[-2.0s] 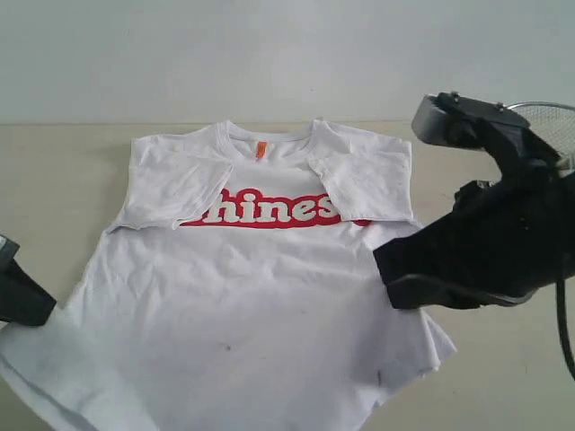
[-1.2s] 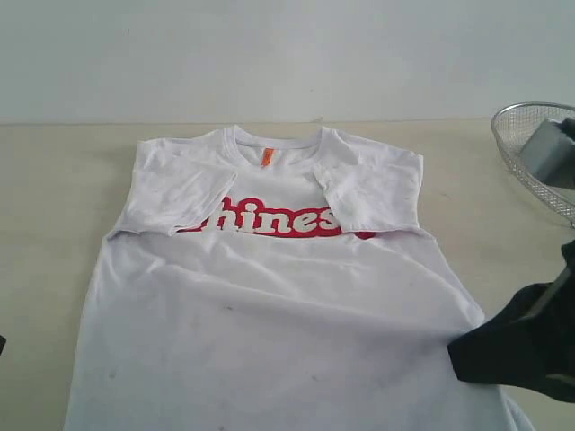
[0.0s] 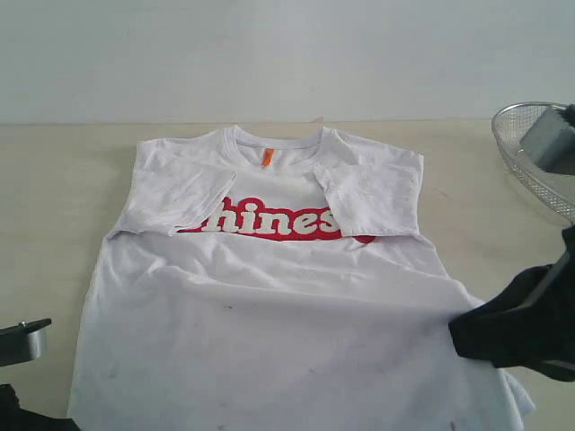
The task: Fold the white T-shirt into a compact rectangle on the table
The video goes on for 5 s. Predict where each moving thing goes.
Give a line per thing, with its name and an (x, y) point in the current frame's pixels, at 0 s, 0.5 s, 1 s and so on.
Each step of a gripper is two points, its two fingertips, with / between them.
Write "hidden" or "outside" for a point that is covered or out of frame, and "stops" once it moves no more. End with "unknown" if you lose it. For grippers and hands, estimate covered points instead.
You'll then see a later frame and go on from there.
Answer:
white T-shirt: (277, 304) (277, 304) (277, 304) (280, 303) (283, 302) (283, 301) (284, 300) (289, 291) (267, 277) (264, 283) (261, 287)
robot's left gripper: outside outside outside outside outside outside outside (158, 354)/(161, 353) (124, 250)/(127, 249) (128, 262)/(131, 261) (61, 422)/(65, 421)
robot's right gripper: (455, 340)/(455, 340) (455, 338)/(455, 338) (454, 335)/(454, 335) (454, 336)/(454, 336) (454, 337)/(455, 337) (454, 335)/(454, 335) (453, 332)/(453, 332) (446, 285)/(446, 285) (406, 252)/(406, 252) (383, 223)/(383, 223) (382, 226)/(383, 226)

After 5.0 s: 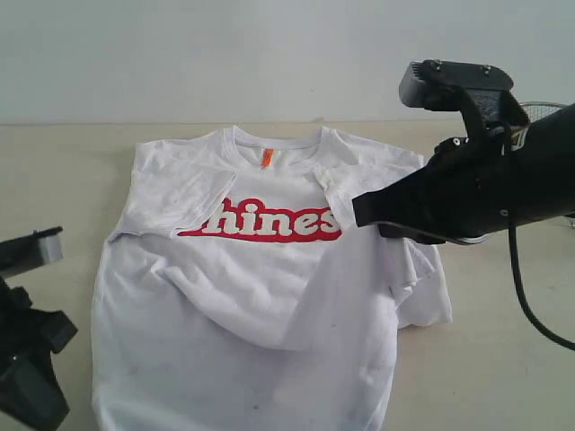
white T-shirt: (261, 287) (261, 287) (261, 287) (262, 287) (264, 286) (266, 283) (270, 264) (273, 236) (269, 218) (265, 210) (263, 206)
robot's left gripper: (61, 422)/(65, 421) (78, 429)/(117, 422) outside outside (175, 420)/(184, 413) (178, 391)/(181, 390) (182, 286)/(185, 284) (161, 211)/(164, 209) (148, 167)/(151, 165) (153, 159)/(156, 158) (148, 129)/(151, 128)
robot's right gripper: (382, 226)/(383, 226) (383, 227)/(383, 227) (383, 227)/(383, 227) (383, 226)/(383, 226) (382, 225)/(383, 225) (383, 225)/(383, 225) (381, 204)/(381, 204) (406, 171)/(406, 171) (396, 154)/(396, 154) (377, 141)/(378, 141) (389, 136)/(389, 136)

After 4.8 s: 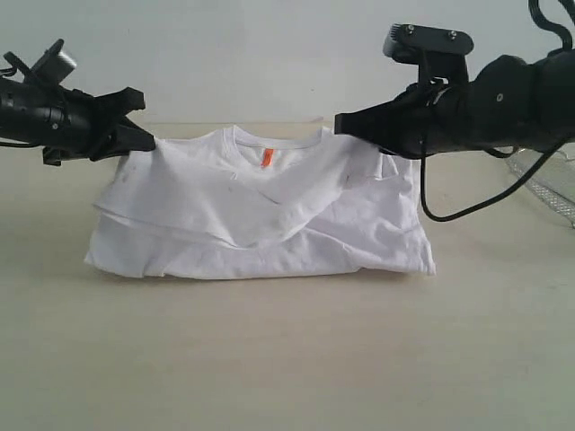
robot's left gripper: (149, 144)/(151, 142) (150, 135)/(152, 134) (143, 136)/(146, 135) (141, 154)/(143, 153) (134, 150)/(152, 144) (141, 156)/(154, 152) (117, 143)/(145, 138) (101, 177)/(139, 169) (92, 246)/(129, 232) (96, 239)/(132, 224) (106, 260)/(134, 247)
robot's right gripper: (373, 136)/(373, 136) (396, 128)/(396, 128) (393, 131)/(393, 131) (387, 137)/(387, 137) (365, 138)/(407, 139) (366, 167)/(399, 167) (366, 174)/(399, 174) (370, 184)/(403, 184) (405, 238)/(440, 239) (395, 246)/(429, 248) (397, 242)/(426, 244)

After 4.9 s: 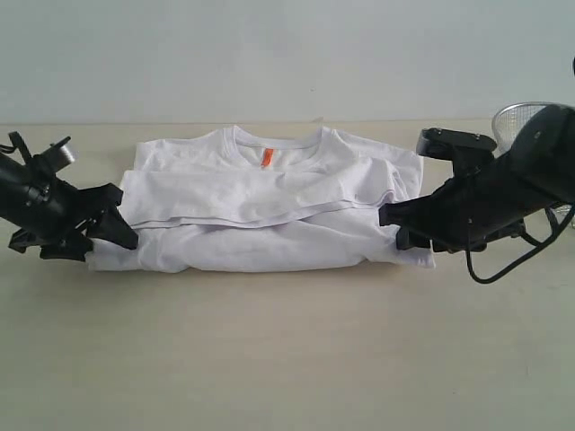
white T-shirt: (263, 203) (263, 204) (265, 216) (266, 244) (263, 271) (260, 283) (256, 287) (252, 289) stops
robot's left gripper: (103, 259)/(136, 245) (121, 258)/(123, 257) (110, 286)/(112, 284) (94, 311)/(97, 310) (62, 349)/(66, 348) (41, 367)/(45, 367) (35, 373)/(39, 372) (36, 366)/(40, 365) (28, 376)/(32, 375) (20, 336)/(53, 331) (41, 317)/(62, 314)
robot's right gripper: (395, 242)/(429, 244) (411, 243)/(412, 243) (415, 270)/(416, 270) (438, 293)/(438, 293) (453, 319)/(454, 319) (473, 331)/(474, 331) (481, 334)/(481, 334) (453, 295)/(453, 295) (402, 335)/(402, 335) stops

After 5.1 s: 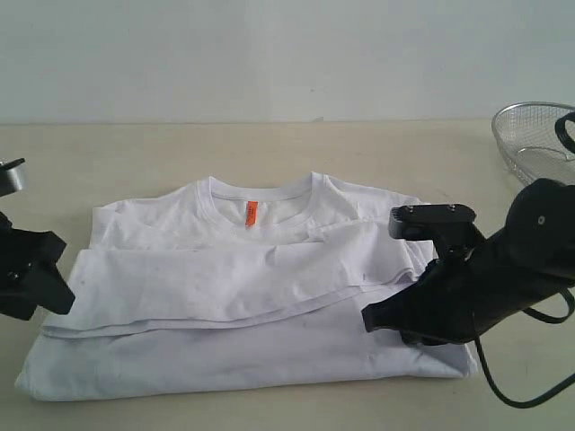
robot's left gripper: (33, 314)/(70, 308) (49, 323)/(90, 313) (50, 314)/(91, 304) (66, 311)/(105, 304) (58, 335)/(95, 331) (74, 327)/(78, 327) (86, 298)/(89, 297) (93, 230)/(97, 230) (101, 205)/(104, 204) (97, 168)/(100, 168) (96, 184)/(99, 183)
robot's right gripper: (402, 335)/(402, 335) (402, 334)/(402, 334) (402, 332)/(402, 332) (402, 331)/(402, 331) (402, 331)/(402, 331) (402, 331)/(402, 331) (402, 327)/(402, 327) (401, 321)/(402, 321) (393, 277)/(393, 277) (394, 261)/(394, 261) (391, 203)/(391, 203)

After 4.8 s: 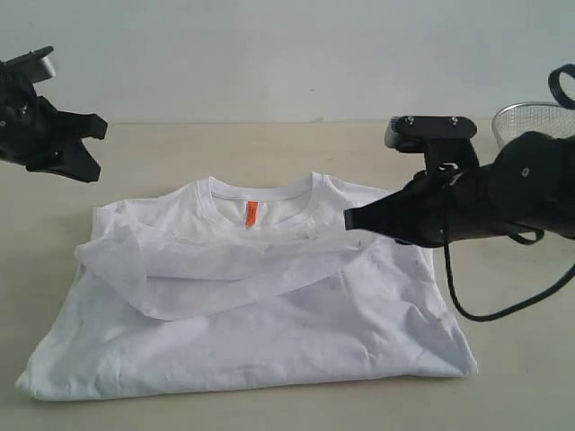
robot's left gripper: (94, 175)/(97, 174) (95, 185)/(98, 184) (85, 164)/(88, 163) (85, 165)/(88, 164) (85, 166)/(88, 165) (92, 182)/(95, 182) (88, 215)/(118, 219) (104, 239)/(132, 242) (137, 243)/(153, 247) (142, 243)/(144, 244) (131, 219)/(133, 219)
robot's right gripper: (383, 224)/(384, 224) (397, 176)/(397, 176) (381, 156)/(381, 156) (362, 179)/(399, 175) (360, 182)/(394, 178) (344, 200)/(365, 195) (347, 199)/(360, 197) (347, 199)/(360, 196) (347, 198)/(360, 195) (348, 198)/(360, 195) (357, 189)/(357, 189)

